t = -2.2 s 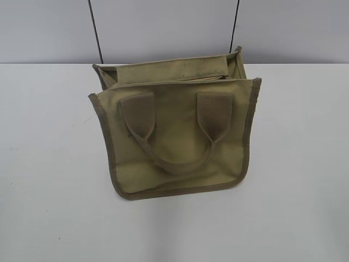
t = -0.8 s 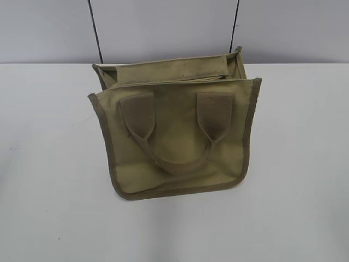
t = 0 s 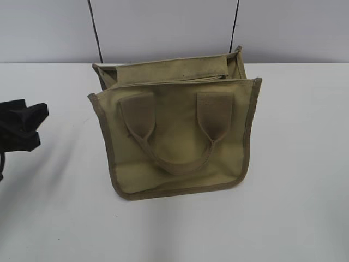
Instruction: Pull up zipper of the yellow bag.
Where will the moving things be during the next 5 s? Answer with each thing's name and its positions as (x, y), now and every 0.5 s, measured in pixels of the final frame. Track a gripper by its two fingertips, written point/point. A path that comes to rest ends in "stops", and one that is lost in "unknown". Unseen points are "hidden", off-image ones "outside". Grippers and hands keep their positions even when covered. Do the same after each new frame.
robot's left gripper: (17, 102)/(37, 106) (96, 127)/(107, 133) (115, 128)/(124, 135) (120, 130)/(121, 130) (96, 106)/(97, 106) (82, 99)/(82, 99) (77, 96)/(77, 96) (65, 85)/(65, 85) (70, 84)/(70, 84) (71, 85)/(71, 85) (74, 82)/(74, 82)
robot's right gripper: outside outside outside outside outside outside outside (347, 66)/outside (140, 46)/(180, 47) (66, 68)/(100, 73) (68, 91)/(95, 94)

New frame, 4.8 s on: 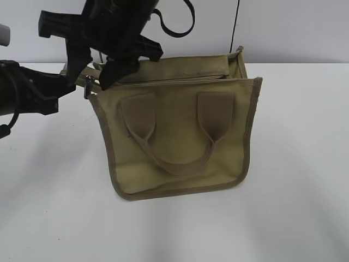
robot's left gripper: (73, 83)/(73, 83) (74, 82)/(74, 82) (77, 81)/(77, 81) (78, 81)/(78, 81) (78, 81)/(78, 81) (78, 84)/(78, 84) (73, 88)/(73, 88) (70, 91)/(70, 91) (69, 92)/(69, 92) (69, 92)/(69, 92) (66, 92)/(69, 93)
robot's right gripper: (69, 83)/(98, 87) (67, 94)/(95, 98) (73, 101)/(96, 105) (87, 104)/(91, 105) (99, 94)/(99, 94) (105, 80)/(105, 80) (128, 69)/(128, 69) (154, 84)/(154, 84) (178, 75)/(178, 75) (236, 72)/(236, 72) (234, 75)/(244, 75)

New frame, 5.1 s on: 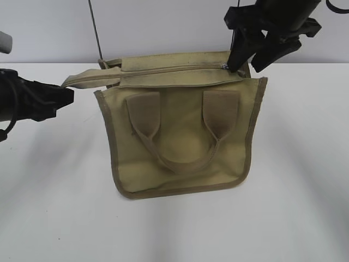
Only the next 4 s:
robot's left gripper: (62, 92)/(71, 95) (48, 123)/(72, 123) (0, 170)/(25, 172) outside/(3, 194) outside stops
robot's right gripper: (231, 74)/(249, 74) (265, 27)/(300, 23) outside outside stops

